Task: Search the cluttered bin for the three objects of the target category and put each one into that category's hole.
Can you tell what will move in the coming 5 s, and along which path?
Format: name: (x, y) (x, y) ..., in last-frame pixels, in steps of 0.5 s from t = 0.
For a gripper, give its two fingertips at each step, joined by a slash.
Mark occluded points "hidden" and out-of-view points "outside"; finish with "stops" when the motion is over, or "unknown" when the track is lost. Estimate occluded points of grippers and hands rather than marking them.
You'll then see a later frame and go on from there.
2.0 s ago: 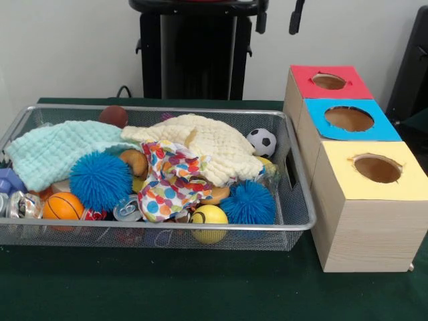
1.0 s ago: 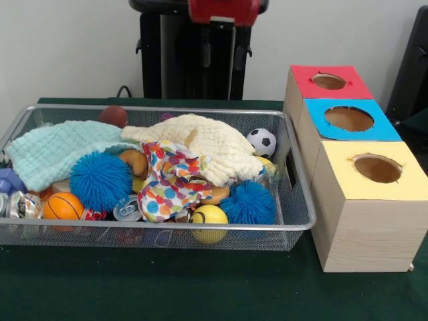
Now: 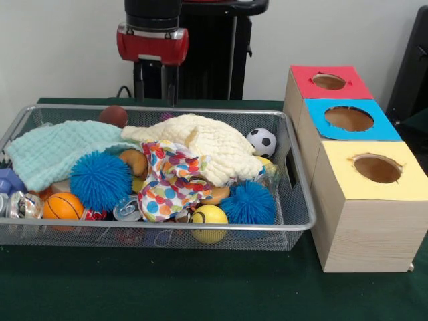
mint green cloth: (64, 150) (64, 150) (64, 150) (64, 150) (64, 150) (64, 151) (64, 151) (65, 150) (84, 146) (132, 143) (194, 147)
cream cloth: (202, 146) (202, 146) (202, 146) (202, 146) (202, 146) (202, 146) (200, 146) (200, 146) (203, 146) (217, 141) (242, 136)
polka dot cloth: (173, 181) (173, 181) (173, 181) (173, 181) (172, 180) (171, 179) (169, 178) (170, 180) (174, 179) (192, 180) (226, 188)
small brown plush animal: (134, 164) (134, 164) (134, 164) (134, 164) (134, 164) (134, 162) (133, 161) (134, 164) (139, 166) (144, 167) hidden
gripper: (164, 104)/(139, 102) (161, 121)/(136, 119) (137, 122)/(112, 120) (130, 123)/(105, 121) (134, 138)/(110, 137) (134, 149)/(110, 148) (120, 146)/(120, 146) (114, 136)/(114, 136) (128, 125)/(128, 125) (174, 115)/(174, 115) (252, 111)/(252, 111)

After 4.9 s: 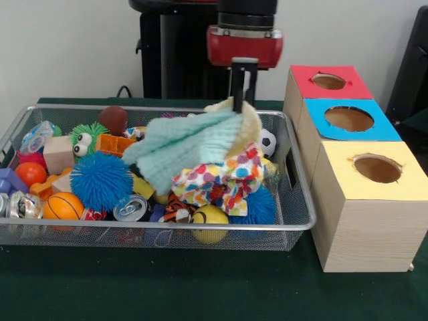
mint green cloth: (183, 145) (237, 154) (237, 165) stops
cream cloth: (235, 134) (271, 144) (269, 159) stops
polka dot cloth: (221, 181) (247, 219) stops
gripper: (241, 112)/(241, 112) (281, 109)/(281, 109) (278, 118)/(256, 118) (263, 122)/(237, 120) (246, 119)/(219, 117) (197, 131)/(171, 128) (173, 139)/(147, 136) (176, 142)/(151, 139) (174, 146)/(149, 142) (166, 146)/(141, 142) (152, 150)/(126, 146)

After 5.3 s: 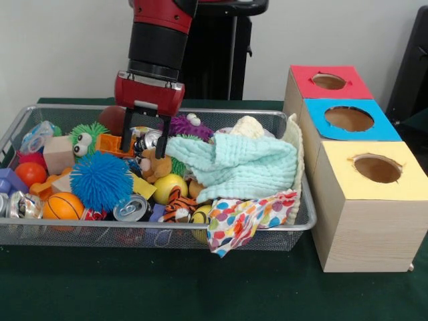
gripper: (154, 148)/(129, 144) (152, 159)/(126, 154) (159, 158)/(135, 154) (172, 154)/(149, 150) (175, 157)/(152, 153) (179, 151)/(156, 146) (184, 148)/(160, 143) (176, 147)/(153, 142) (171, 150)/(148, 144) (162, 156)/(138, 151) (160, 160)/(137, 155)

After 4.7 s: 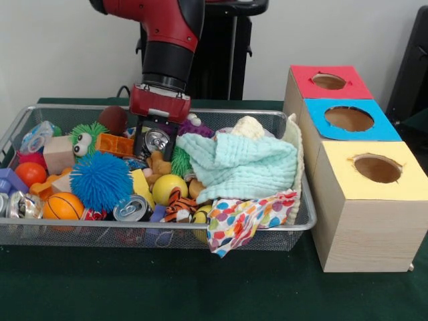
small brown plush animal: (158, 169) (161, 169) (163, 169) (164, 169) (163, 169) (160, 171) (158, 172) (160, 172) (162, 172) (165, 171) (166, 159)
gripper: (160, 160)/(137, 155) (168, 164)/(146, 162) (181, 168)/(158, 167) (187, 169)/(164, 167) (186, 166)/(163, 163) (170, 163)/(147, 158) (163, 166)/(140, 161) (174, 170)/(152, 167) (176, 172)/(162, 171) (173, 172)/(173, 172) (179, 163)/(179, 163)

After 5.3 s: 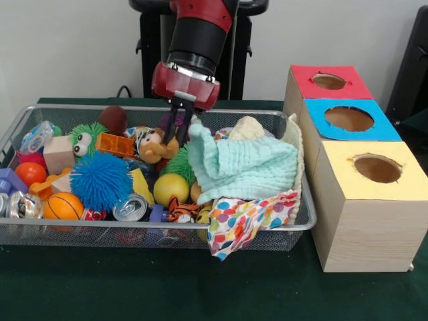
small brown plush animal: (158, 146) (146, 113) (157, 86) (222, 63) (301, 49) (332, 57) (325, 70) (330, 72) (341, 73) stops
gripper: (168, 141)/(168, 141) (158, 106)/(158, 106) (169, 81)/(169, 81) (243, 56)/(243, 56) (327, 43)/(327, 43) (350, 58)/(350, 58) (331, 69)/(331, 69) (336, 71)/(336, 71) (355, 72)/(355, 72) (361, 74)/(344, 74) (363, 74)/(340, 74)

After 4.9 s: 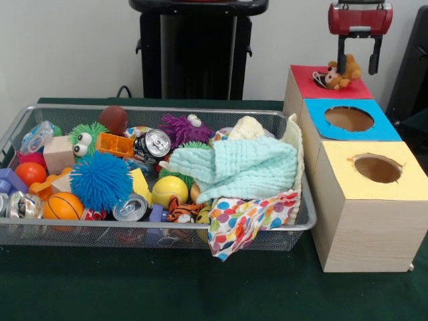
gripper: (364, 74)/(342, 74) (363, 74)/(340, 74) (354, 62)/(332, 60) (333, 53)/(311, 49) (316, 68)/(295, 63) (325, 64)/(303, 60) (328, 39)/(306, 34) (323, 35)/(300, 30) (325, 35)/(301, 30) (330, 38)/(307, 34) (346, 39)/(323, 35)

